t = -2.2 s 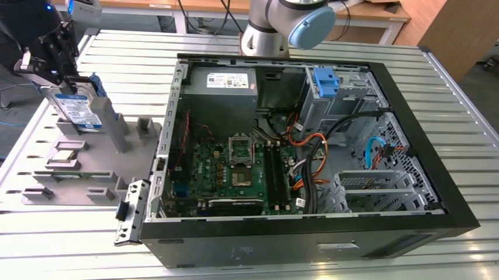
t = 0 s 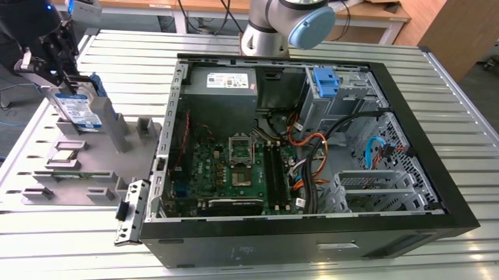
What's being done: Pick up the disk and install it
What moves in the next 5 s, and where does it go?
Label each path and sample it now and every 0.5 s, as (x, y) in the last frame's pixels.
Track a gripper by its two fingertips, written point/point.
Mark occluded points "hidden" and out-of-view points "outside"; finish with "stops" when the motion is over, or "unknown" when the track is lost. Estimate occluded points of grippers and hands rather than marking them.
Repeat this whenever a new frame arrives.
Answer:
black two-finger gripper: (69, 94)/(73, 88) (69, 94)/(73, 88) (69, 94)/(73, 88) (69, 94)/(73, 88) (69, 94)/(73, 88) (69, 94)/(73, 88) (69, 94)/(73, 87) (68, 91)/(72, 85) (66, 88)/(70, 82) stops

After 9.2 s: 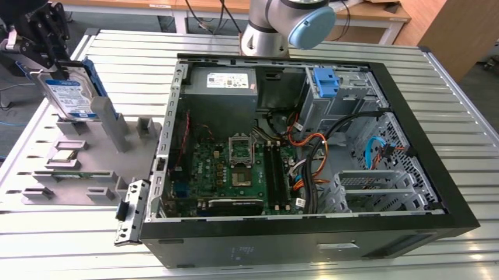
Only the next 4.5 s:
hard disk in blue caddy: (69, 91) (69, 91) (68, 90) (67, 88) (65, 86) (64, 84) (62, 82) stops
black two-finger gripper: (60, 79)/(64, 73) (60, 79)/(64, 73) (59, 78)/(63, 72) (58, 76)/(62, 69) (56, 73)/(60, 67) (55, 70)/(58, 64) (53, 68)/(57, 61) stops

